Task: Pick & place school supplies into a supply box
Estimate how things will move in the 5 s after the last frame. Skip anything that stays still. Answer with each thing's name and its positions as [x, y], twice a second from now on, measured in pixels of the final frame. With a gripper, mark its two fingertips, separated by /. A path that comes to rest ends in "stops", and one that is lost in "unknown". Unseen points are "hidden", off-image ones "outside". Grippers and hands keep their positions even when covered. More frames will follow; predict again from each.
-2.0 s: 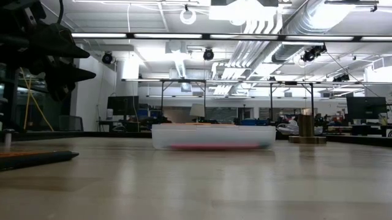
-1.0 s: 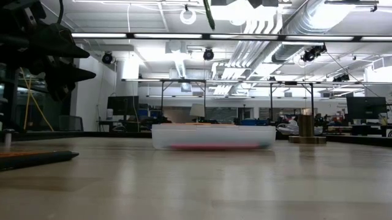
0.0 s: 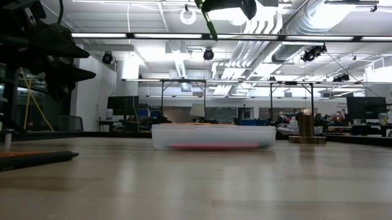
green pen: [206, 15] [203, 37] [201, 64] [206, 91] [212, 118] [212, 138] [211, 141] stops
robot's right gripper: [203, 7]/[203, 7] [205, 26]/[205, 26] [193, 59]/[193, 59] [202, 85]/[202, 85] [207, 115]/[207, 115] [208, 128]/[208, 128] [207, 128]/[207, 128] [208, 127]/[208, 127] [202, 90]/[203, 92] [177, 19]/[178, 25] outside

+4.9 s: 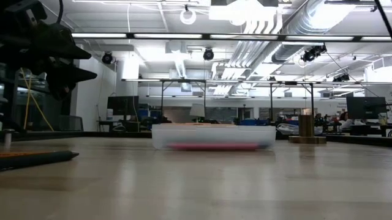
robot's left gripper: [96, 77]/[90, 58] [99, 78]/[96, 59] [100, 72]/[97, 52] [101, 67]/[98, 46] [105, 63]/[102, 43] [85, 72]/[82, 55] [8, 98]/[5, 78] outside outside outside outside
robot's right gripper: outside outside outside/[295, 3] [317, 16]/[315, 23] [326, 24]/[323, 32] [331, 30]/[328, 38] [332, 54]/[329, 61] stops

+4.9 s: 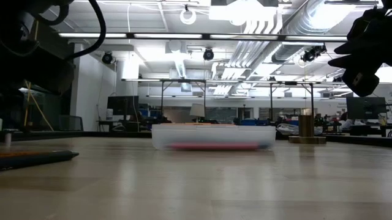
orange pencil: [18, 155] [18, 155] [19, 155] [22, 154] [25, 154] [28, 153] [31, 152] [47, 153] [58, 155] stops
robot's left gripper: outside outside outside outside [1, 167]/outside outside outside [57, 138]/[57, 138] [63, 131]/[63, 131] [26, 127]/[23, 123] [45, 125]/[45, 122]

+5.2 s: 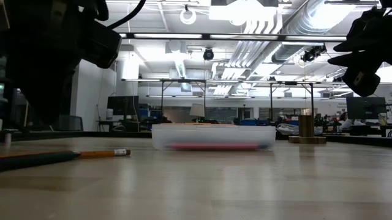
robot's left gripper: [52, 125]/[54, 122] [61, 122]/[65, 118] [72, 117]/[77, 110] [35, 119]/[42, 102] [49, 101]/[55, 89] [31, 137]/[31, 138] [19, 158]/[19, 165] [31, 160]/[30, 168] [36, 160]/[36, 166] [43, 160]/[43, 160] [56, 110]/[56, 110]
robot's right gripper: [334, 50]/[330, 58] [336, 50]/[333, 58] [339, 49]/[335, 58] [341, 52]/[337, 61] [340, 54]/[336, 62] [342, 54]/[338, 62] [345, 55]/[340, 63] stops

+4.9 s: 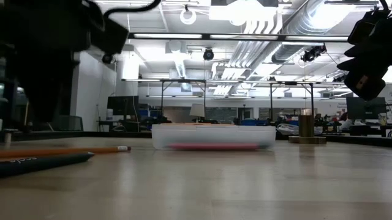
orange pencil: [59, 152] [57, 151] [55, 150] [56, 150] [58, 151] [58, 151] [59, 151] [59, 152] [61, 145] [67, 107] [69, 50]
robot's left gripper: [51, 121]/[51, 122] [58, 110]/[58, 113] [53, 141]/[54, 152] [53, 162]/[52, 174] [50, 168]/[48, 178] [50, 172]/[50, 174] [56, 161]/[56, 162] [57, 157]/[57, 157] [59, 151]/[59, 152] [70, 113]/[70, 112] [89, 37]/[89, 35]

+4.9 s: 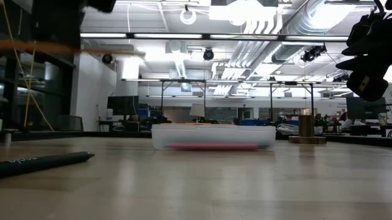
orange pencil: [69, 50] hidden hidden hidden hidden hidden hidden hidden hidden [214, 19] [213, 36]
robot's left gripper: [79, 56]/[80, 55] outside outside outside outside outside outside outside outside [217, 22]/[218, 21] [216, 37]/[217, 35]
robot's right gripper: [342, 55]/[339, 64] [340, 54]/[337, 63] [339, 47]/[336, 56] [345, 45]/[340, 54] [354, 41]/[349, 51] [354, 40]/[349, 50] stops

